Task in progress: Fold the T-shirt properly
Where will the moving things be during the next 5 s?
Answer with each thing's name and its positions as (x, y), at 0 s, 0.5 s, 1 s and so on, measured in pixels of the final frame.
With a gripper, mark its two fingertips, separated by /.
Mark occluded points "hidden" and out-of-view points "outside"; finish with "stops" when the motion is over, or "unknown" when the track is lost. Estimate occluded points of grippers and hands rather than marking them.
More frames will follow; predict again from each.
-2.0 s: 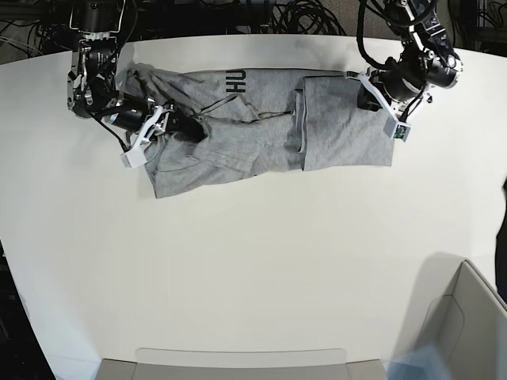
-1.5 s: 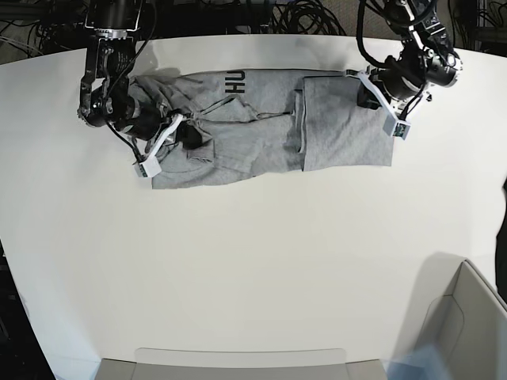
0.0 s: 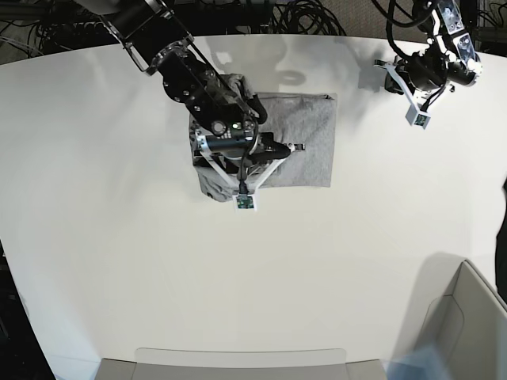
grey T-shirt with black lettering: (262, 140) (267, 145) (269, 148) (272, 150) (274, 152) (277, 154) (278, 155) (278, 155) (279, 156) (284, 160) (285, 160)
robot's left gripper: (381, 89)/(375, 86) (380, 90)/(375, 87) (380, 89)/(375, 87) (379, 89)/(374, 86) (377, 84)/(372, 82) (373, 83)/(368, 80) (375, 94)/(369, 91) (369, 92)/(363, 89) stops
robot's right gripper: (250, 171)/(247, 171) (264, 174)/(260, 174) (298, 168)/(277, 172) (328, 175)/(310, 187) (319, 213)/(302, 226) (350, 205)/(335, 221) (316, 195)/(292, 207) (289, 160)/(268, 169) (300, 154)/(297, 155) (308, 166)/(307, 167) (353, 147)/(340, 158)

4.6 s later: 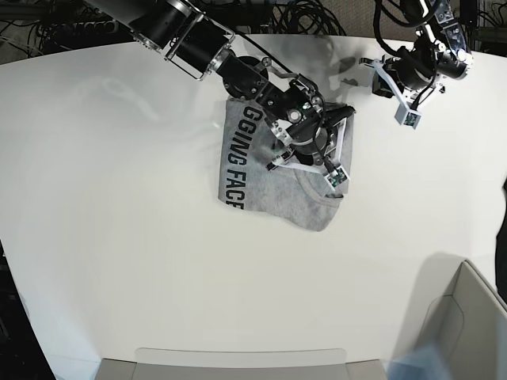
robot's left gripper: (369, 91)/(363, 88) (369, 91)/(363, 88) (369, 88)/(364, 85) (368, 83)/(363, 81) (368, 84)/(362, 81) (367, 85)/(362, 82) (368, 89)/(362, 87) (367, 89)/(362, 86) (364, 88)/(359, 85) (374, 94)/(369, 92) (422, 139)/(416, 137)
robot's right gripper: (308, 166)/(307, 166) (353, 150)/(341, 161) (337, 126)/(322, 133) (330, 122)/(316, 129) (317, 129)/(302, 136) (311, 134)/(297, 141) (315, 136)/(314, 136) (340, 137)/(340, 137) (354, 136)/(353, 138) (374, 144)/(360, 158) (267, 182)/(251, 187)

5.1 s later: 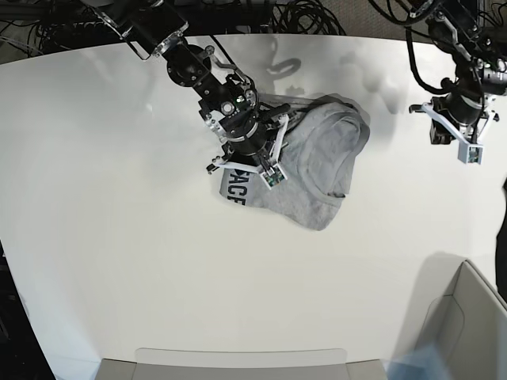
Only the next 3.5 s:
robot's left gripper: (426, 144)/(420, 143) (444, 142)/(444, 142) (427, 95)/(426, 95) (415, 38)/(414, 38) outside outside outside outside
robot's right gripper: (260, 175)/(246, 181) (245, 174)/(245, 174) (203, 82)/(202, 82) (163, 11)/(163, 11) outside outside outside outside

